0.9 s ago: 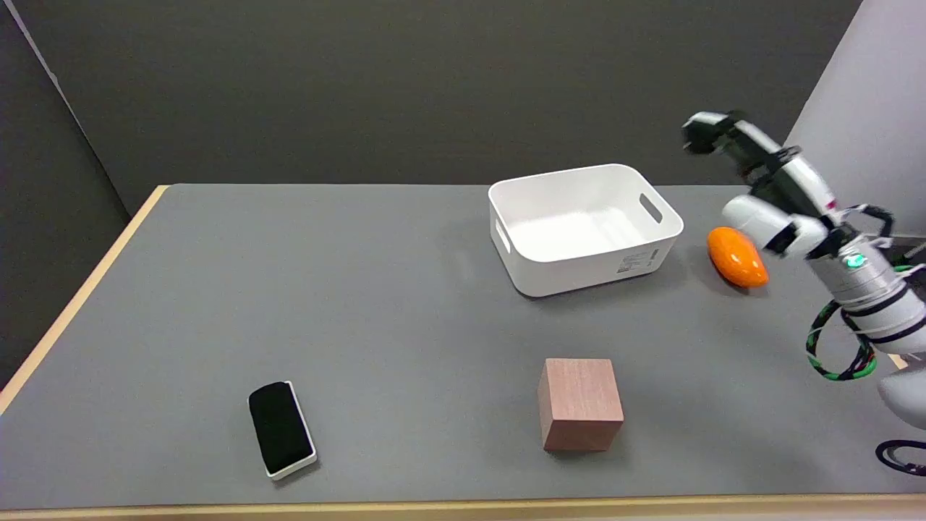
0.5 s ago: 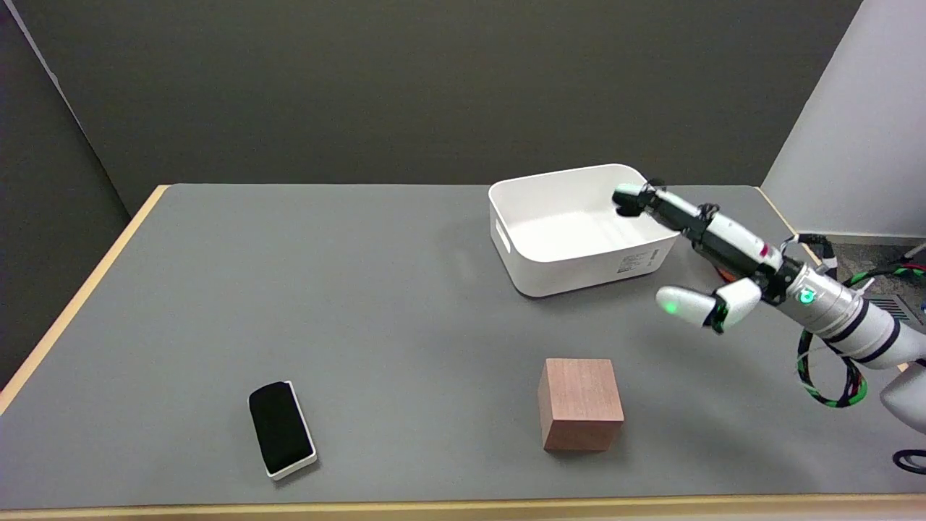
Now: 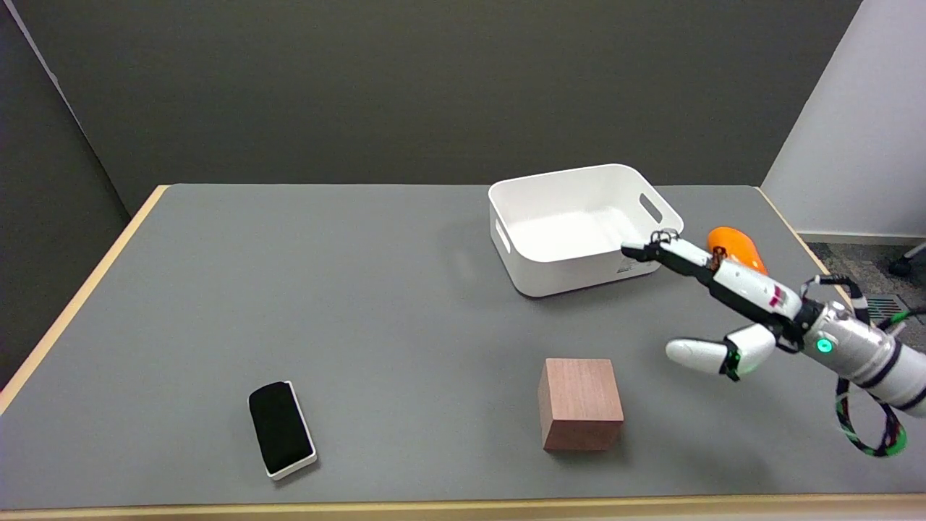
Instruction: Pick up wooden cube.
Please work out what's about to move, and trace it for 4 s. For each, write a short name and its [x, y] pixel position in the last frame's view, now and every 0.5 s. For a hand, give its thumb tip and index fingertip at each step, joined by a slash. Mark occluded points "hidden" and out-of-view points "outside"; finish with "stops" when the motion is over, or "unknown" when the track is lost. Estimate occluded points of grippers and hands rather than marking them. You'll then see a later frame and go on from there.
wooden cube: [580, 404] [580, 404] [580, 404] [580, 404] [580, 404] [580, 404] [564, 384] [550, 334] [576, 236]
white robot hand: [668, 349]/[622, 249] [659, 384]/[618, 281] [648, 405]/[611, 299] [636, 415]/[598, 305] [621, 434]/[580, 321] [607, 442]/[565, 331] [584, 423]/[560, 342] [564, 379]/[556, 294] [577, 279]/[589, 194]

